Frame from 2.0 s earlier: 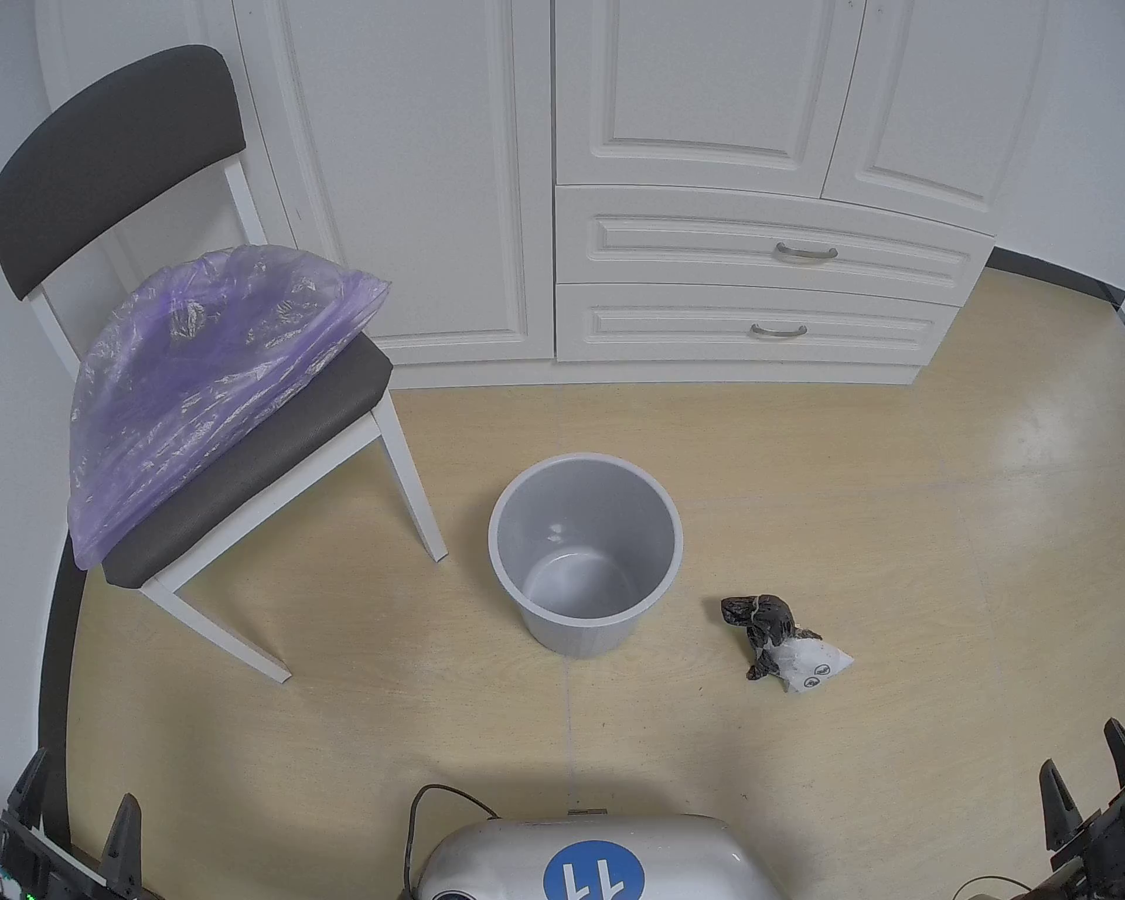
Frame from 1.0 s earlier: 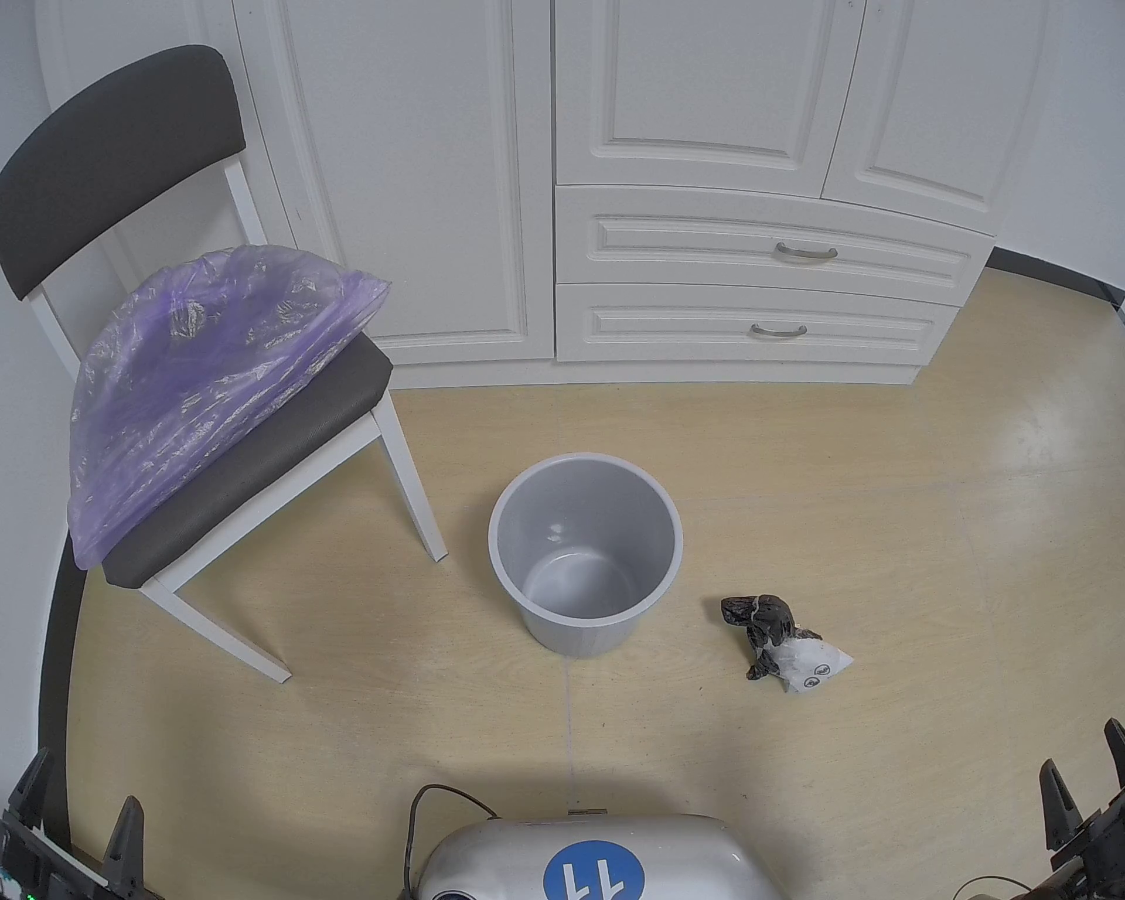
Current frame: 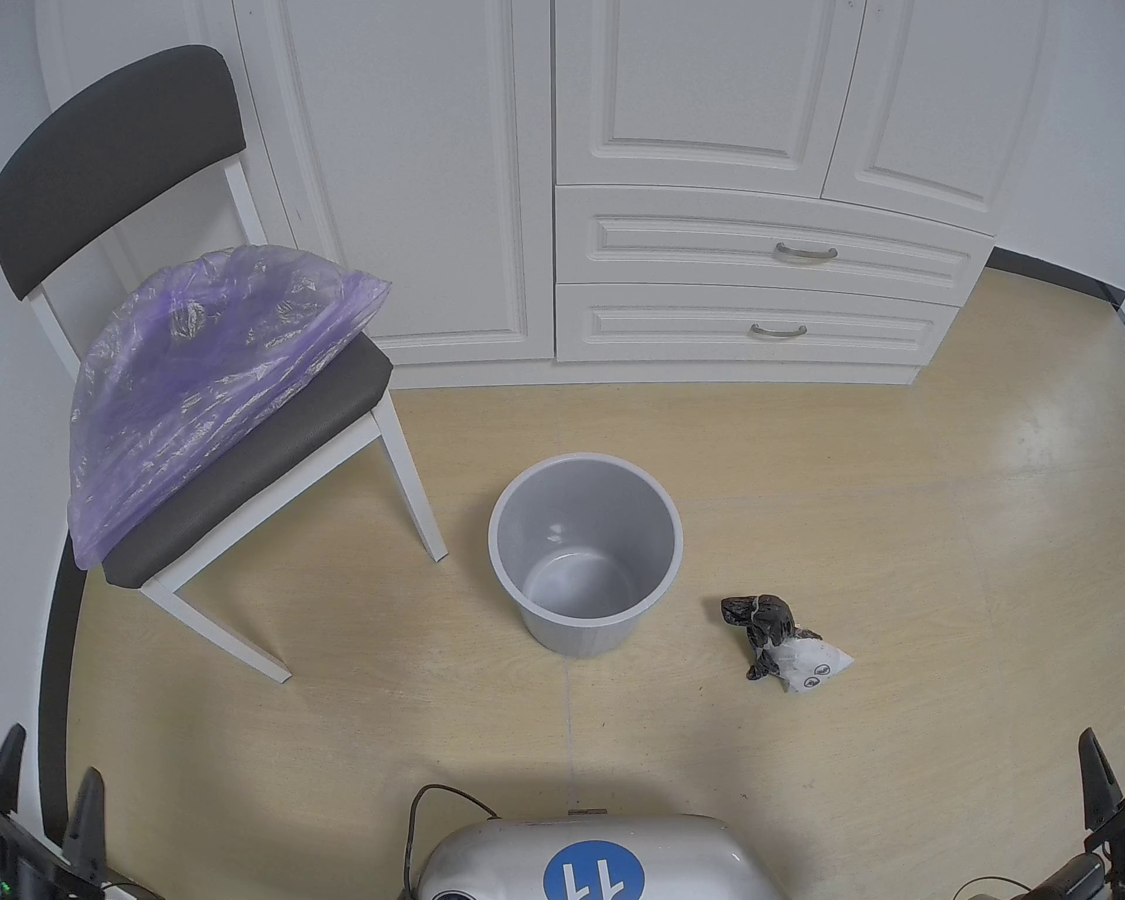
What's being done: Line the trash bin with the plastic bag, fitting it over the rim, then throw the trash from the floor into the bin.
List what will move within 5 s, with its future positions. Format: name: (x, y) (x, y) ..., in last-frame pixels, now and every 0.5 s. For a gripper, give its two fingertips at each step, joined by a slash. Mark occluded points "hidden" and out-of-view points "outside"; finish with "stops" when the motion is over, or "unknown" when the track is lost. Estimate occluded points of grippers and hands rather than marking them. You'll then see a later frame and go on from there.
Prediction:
purple plastic bag: (204, 374) (204, 374) (204, 374) (204, 374) (204, 374) (202, 372) (205, 365) (207, 359) (202, 360) (218, 354) (262, 336)
robot's left gripper: (27, 734)/(100, 775) outside/(61, 626) (4, 492)/(76, 529) (1, 524)/(63, 555) (20, 551)/(82, 582) (24, 524)/(84, 553) (40, 511)/(101, 527) (29, 487)/(91, 494) (64, 499)/(67, 499) (86, 484)/(89, 484) (152, 442)/(156, 443)
robot's right gripper: (1087, 733)/outside (1098, 623)/outside (1045, 549)/(1093, 535) (998, 555)/(1051, 547) (978, 577)/(1032, 565) (973, 582)/(1028, 569) (976, 579)/(1030, 566) (976, 581)/(1030, 568) (978, 579)/(1032, 566) (989, 574)/(1042, 559) (997, 564)/(1049, 547)

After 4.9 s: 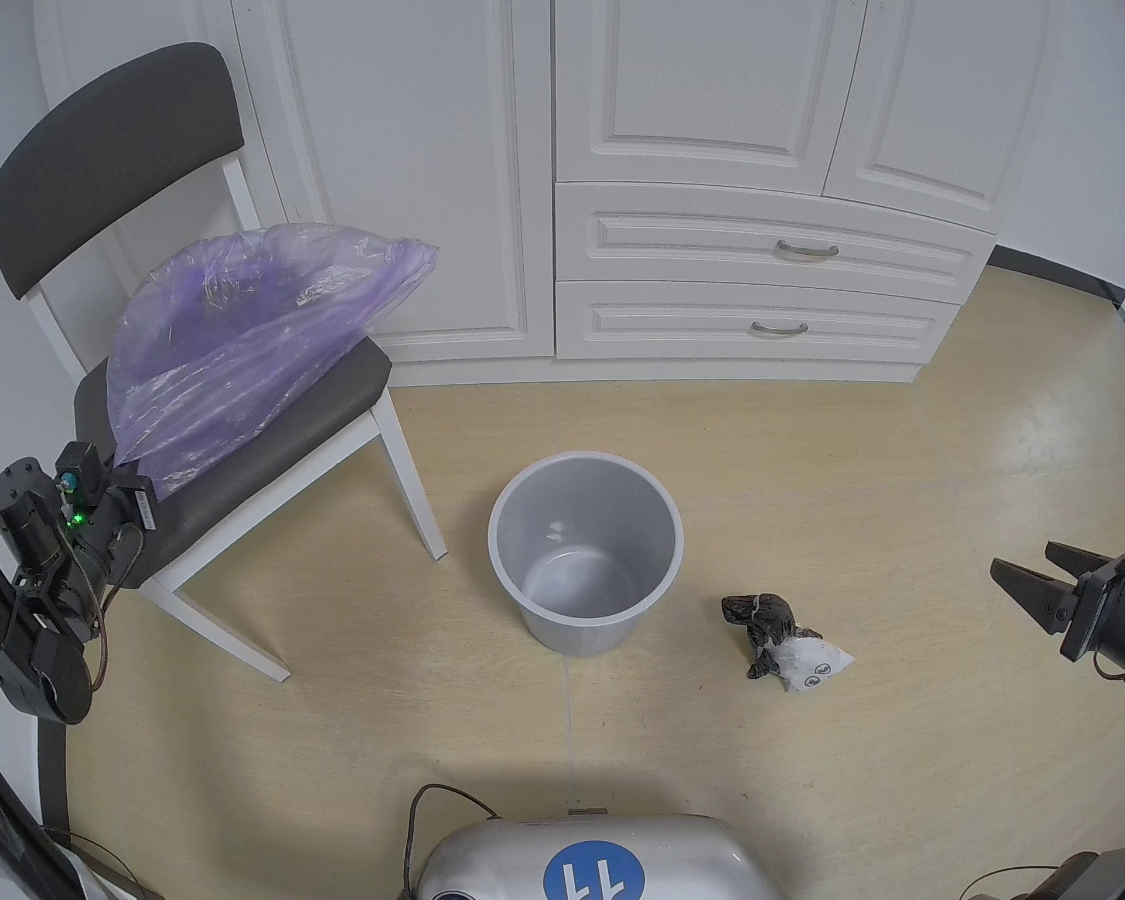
purple plastic bag: (253, 334) (301, 339) (367, 329) (425, 382) (456, 486) (505, 583) (548, 659) (555, 697) (539, 712) (515, 707) (494, 697)
robot's left gripper: (133, 449)/(137, 449) (243, 416)/(248, 417) (343, 359)/(350, 361) (373, 388)/(381, 391) (405, 503)/(413, 510) (433, 539)/(441, 547) (478, 677)/(485, 688) (461, 661)/(467, 673) (457, 687)/(463, 700) (421, 632)/(426, 646) (384, 609)/(388, 624)
robot's right gripper: (997, 566)/(1049, 549) (983, 564)/(1043, 542) (978, 567)/(1038, 540) (979, 568)/(1040, 538) (966, 603)/(1028, 564) (909, 592)/(970, 564) (846, 620)/(918, 594) (810, 665)/(887, 638) (763, 658)/(838, 643) (748, 752)/(811, 722) (741, 740)/(803, 711)

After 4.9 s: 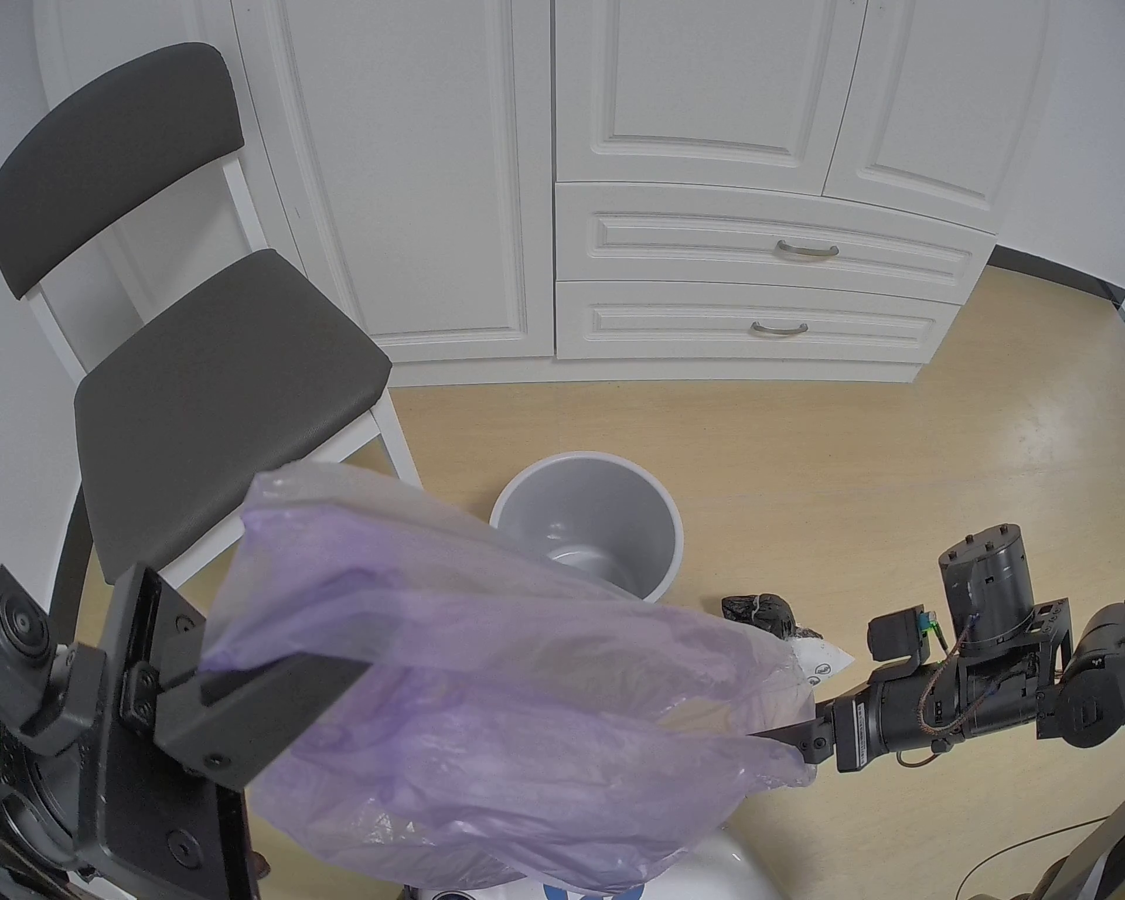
purple plastic bag: (492, 694) (500, 707) (507, 719) (515, 731) (515, 737) (550, 710) (617, 686) (655, 643) (693, 601) (676, 572) (659, 578)
robot's left gripper: (388, 603)/(392, 618) (371, 683)/(372, 702) (401, 741)/(403, 762) (417, 756)/(419, 776) (433, 766)/(435, 786) (469, 720)/(472, 736) (523, 630)/(529, 639) (505, 542)/(513, 546) (444, 495)/(453, 498) (402, 486)/(410, 489) (398, 488)/(405, 490)
robot's right gripper: (742, 745)/(804, 715) (734, 715)/(793, 684) (743, 721)/(805, 685) (743, 737)/(805, 697) (765, 699)/(768, 697) (776, 668)/(779, 666) (807, 681)/(810, 680) (870, 620)/(874, 619) (934, 591)/(938, 589) (950, 602)/(954, 599) (947, 613)/(951, 610)

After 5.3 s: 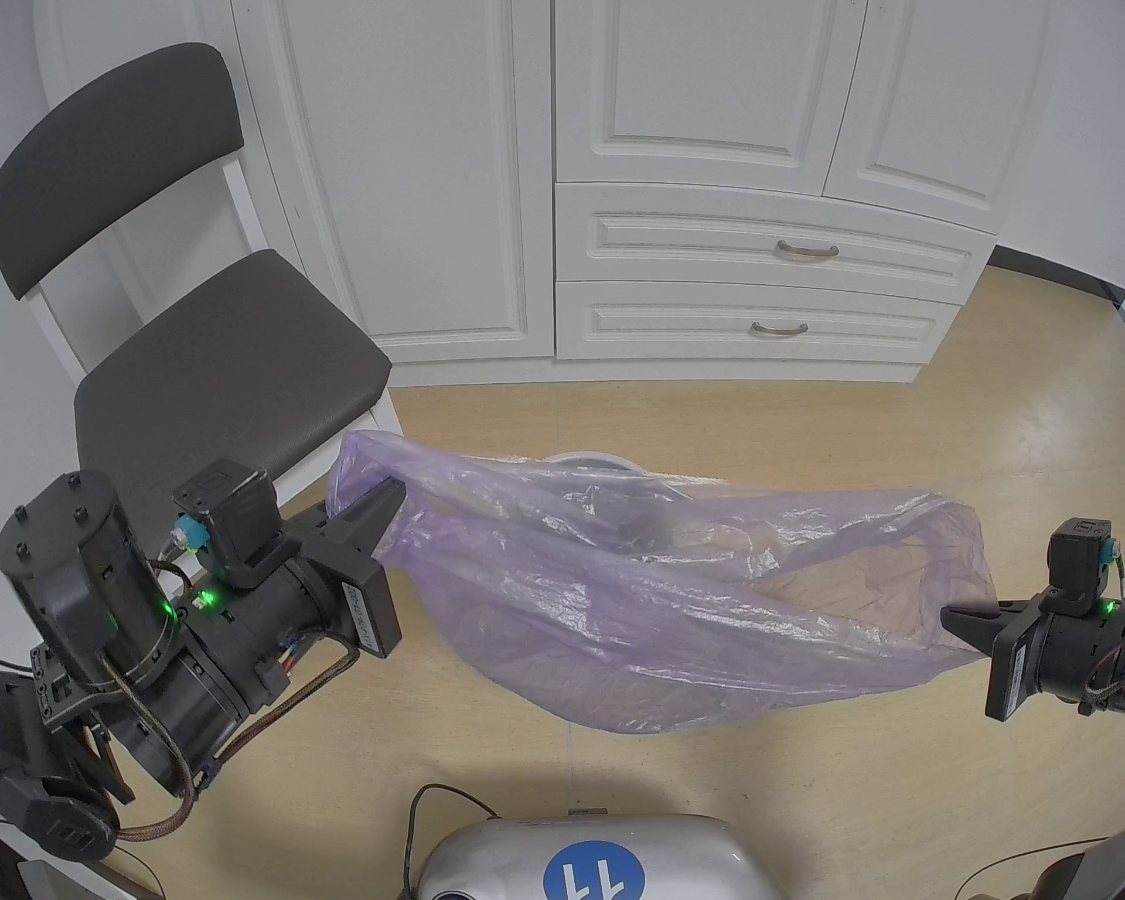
purple plastic bag: (656, 584) (655, 585) (654, 587) (652, 582) (649, 575) (649, 565) (655, 554) (665, 528) (656, 499) (636, 506) (636, 523)
robot's left gripper: (394, 486)/(401, 489) (388, 487)/(396, 489) (391, 488)/(398, 490) (386, 480)/(394, 482) (375, 476)/(382, 479) (380, 466)/(388, 468) (382, 449)/(389, 451) (459, 434)/(465, 437) (584, 445)/(592, 448) (642, 499)/(649, 501) (626, 511)/(631, 512)
robot's right gripper: (946, 616)/(950, 613) (946, 616)/(950, 613) (944, 621)/(948, 618) (958, 611)/(962, 608) (956, 613)/(960, 610) (955, 620)/(959, 618) (988, 588)/(992, 586) (922, 527)/(926, 524) (780, 472)/(785, 470) (708, 484)/(712, 484) (699, 489)/(703, 490)

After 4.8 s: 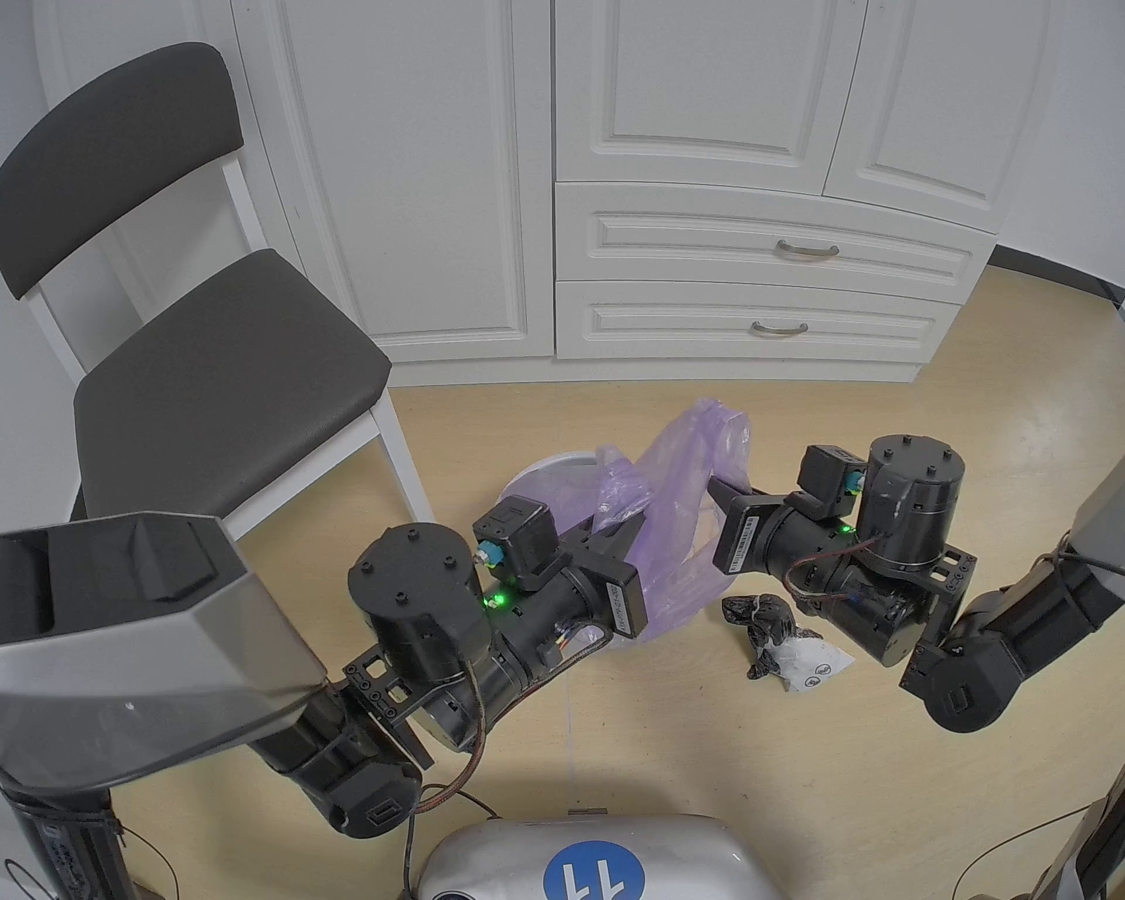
purple plastic bag: (643, 520) (626, 527) (608, 515) (592, 517) (579, 520) (582, 526) (584, 532) (595, 533) (603, 535) (604, 541) (604, 550)
robot's left gripper: (635, 508)/(641, 510) (602, 506)/(607, 506) (575, 487)/(580, 487) (564, 504)/(569, 504) (534, 523)/(539, 523) (549, 527)/(553, 527) (566, 536)/(570, 535) (596, 541)/(600, 541) (512, 501)/(516, 500) (462, 506)/(467, 506) (416, 509)/(420, 509)
robot's right gripper: (713, 485)/(717, 485) (676, 465)/(680, 466) (651, 447)/(654, 449) (609, 467)/(612, 468) (543, 503)/(546, 504) (569, 512)/(572, 513) (594, 508)/(597, 509) (654, 476)/(657, 476) (694, 482)/(697, 481) (735, 487)/(738, 485) (766, 527)/(769, 525)

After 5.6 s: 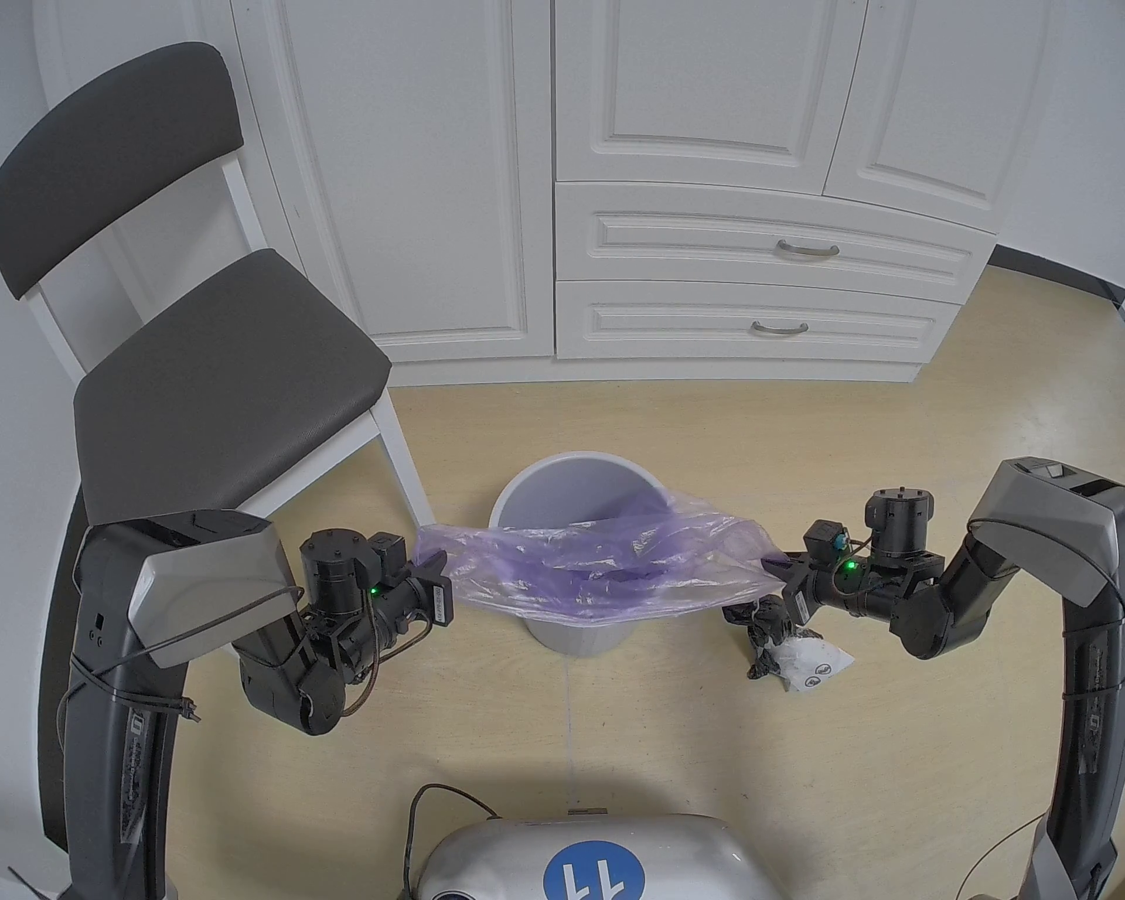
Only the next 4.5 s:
purple plastic bag: (603, 561) (603, 568) (603, 572) (603, 585) stops
robot's left gripper: (439, 558)/(443, 559) (432, 577)/(436, 578) (440, 593)/(444, 594) (451, 577)/(455, 577) (460, 557)/(464, 557) (462, 561)/(466, 561) (458, 565)/(462, 565) (443, 576)/(480, 579) (429, 585)/(499, 594) (428, 600)/(497, 612)
robot's right gripper: (765, 563)/(768, 561) (774, 576)/(776, 573) (769, 596)/(771, 592) (752, 602)/(754, 599) (729, 614)/(738, 605) (720, 635)/(754, 577) (727, 601)/(768, 549) (685, 585)/(743, 522) (650, 624)/(695, 548) (622, 580)/(662, 506)

